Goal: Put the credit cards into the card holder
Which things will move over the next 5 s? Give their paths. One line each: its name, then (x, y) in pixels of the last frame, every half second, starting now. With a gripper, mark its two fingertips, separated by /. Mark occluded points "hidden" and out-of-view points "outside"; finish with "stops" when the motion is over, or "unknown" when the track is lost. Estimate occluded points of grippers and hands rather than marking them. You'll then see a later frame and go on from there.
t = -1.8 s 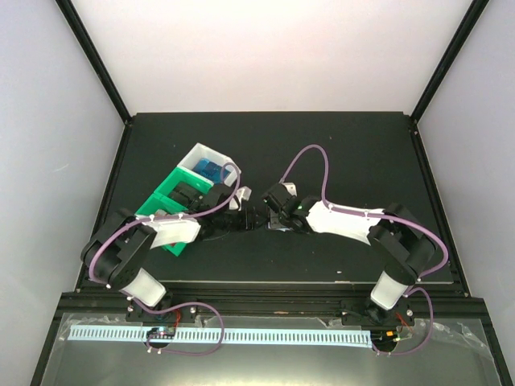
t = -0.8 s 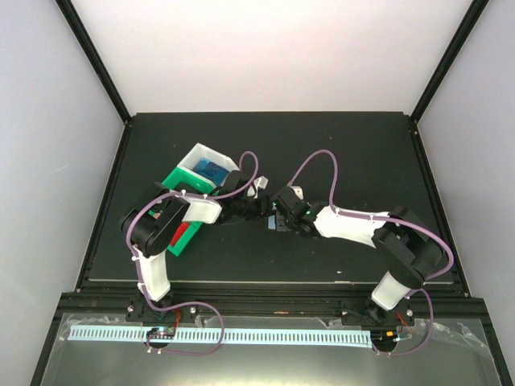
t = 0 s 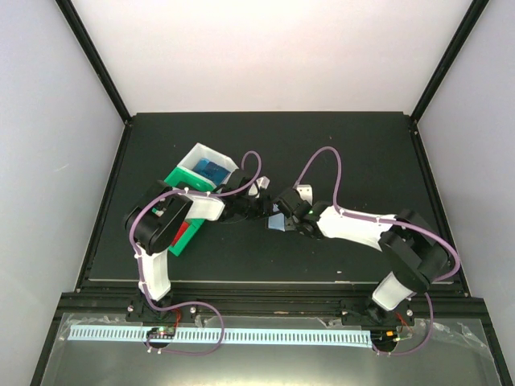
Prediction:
left gripper: (279, 209)/(278, 214) (281, 209)/(281, 213) (275, 203)/(274, 207) (251, 196)/(249, 204) (229, 200)/(227, 206) (215, 203)/(211, 209) (213, 203)/(209, 209) (210, 202)/(207, 208) (204, 199)/(200, 205) (211, 199)/(208, 206) (212, 203)/(208, 209)
right gripper: (287, 217)/(289, 223) (294, 215)/(295, 221) (292, 213)/(292, 219) (280, 204)/(281, 209) (276, 206)/(276, 210) stops

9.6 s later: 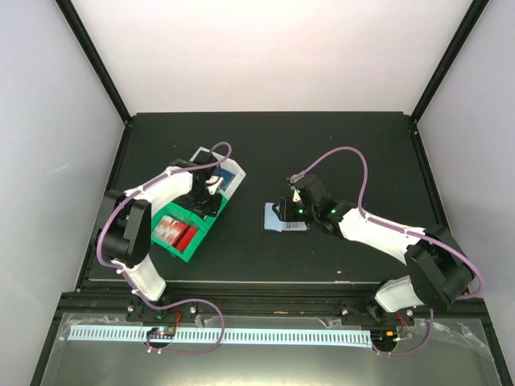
black VIP credit card: (198, 205) (200, 206) (200, 206) (200, 206) (200, 206) (200, 206) (201, 206) (203, 206) (205, 207) (208, 206) (214, 193)
left gripper: (212, 207)/(208, 213) (210, 205)/(207, 212) (213, 206)/(210, 213) (213, 207)/(209, 213) (212, 206)/(209, 212) (213, 207)/(210, 213) (214, 207)/(211, 213) (214, 207)/(212, 212) (214, 207)/(212, 211) (214, 206)/(212, 209) (215, 198)/(214, 200)

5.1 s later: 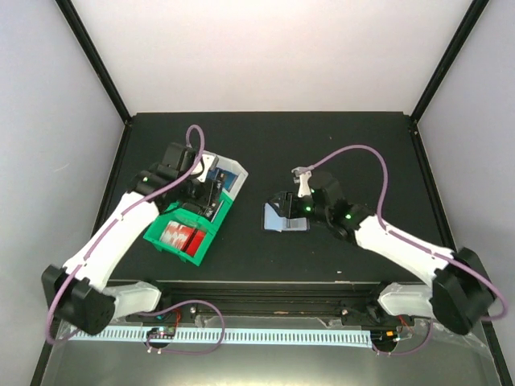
black VIP credit card: (216, 190) (266, 193) (282, 199) (282, 201) (288, 203) (294, 208) (290, 214) (288, 215) (280, 214) (275, 213) (275, 214)
left gripper: (216, 195)/(215, 198) (266, 200)/(266, 203) (281, 208)/(281, 211) (281, 211)/(281, 213) (282, 214)/(281, 217) (279, 217)/(278, 221) (272, 218)/(272, 221) stops
right gripper: (267, 199)/(268, 203) (300, 203)/(290, 211) (289, 211)/(289, 215) (285, 212)/(285, 215) (291, 211)/(291, 214) (296, 213)/(296, 216) (291, 218)/(291, 220) (288, 218)/(288, 221) (281, 219)/(281, 221) (276, 216)/(276, 218) (274, 213)/(274, 215)

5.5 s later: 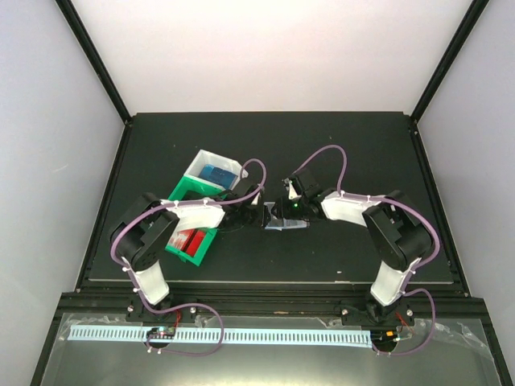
left gripper: (270, 216)/(270, 220) (267, 216)/(267, 220) (244, 204)/(243, 212) (237, 209)/(234, 217) (229, 211)/(226, 218) (225, 212)/(222, 218) stops
right gripper: (271, 209)/(271, 212) (272, 208)/(272, 211) (281, 209)/(281, 213) (283, 210)/(283, 214) (284, 212)/(284, 215) (284, 212)/(284, 216) (284, 213)/(284, 216) stops

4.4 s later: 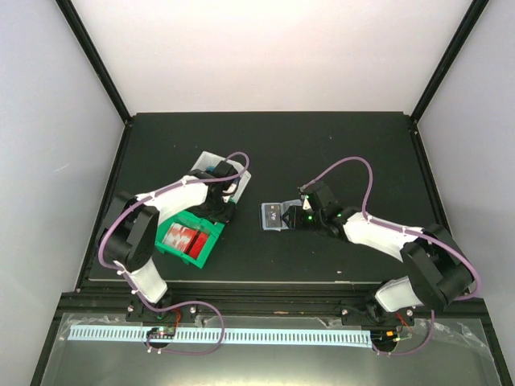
black VIP credit card: (210, 210) (210, 210) (211, 211) (211, 211) (211, 211) (212, 211) (213, 211) (214, 210) (219, 208) (234, 205) (253, 213)
left gripper: (226, 214)/(223, 220) (224, 213)/(221, 220) (224, 212)/(220, 219) (224, 212)/(221, 219) (226, 214)/(223, 220) (224, 212)/(221, 219) (223, 212)/(221, 218) (221, 212)/(220, 216) (220, 208)/(219, 211) (234, 206)/(233, 209) (253, 214)/(253, 216)
right gripper: (282, 216)/(282, 219) (282, 216)/(282, 220) (282, 216)/(282, 220) (282, 216)/(282, 220) (282, 216)/(282, 220) (282, 216)/(282, 220) (281, 216)/(281, 220) (281, 217)/(281, 220) (282, 215)/(282, 218) (291, 210)/(291, 213) (295, 216)/(295, 219)

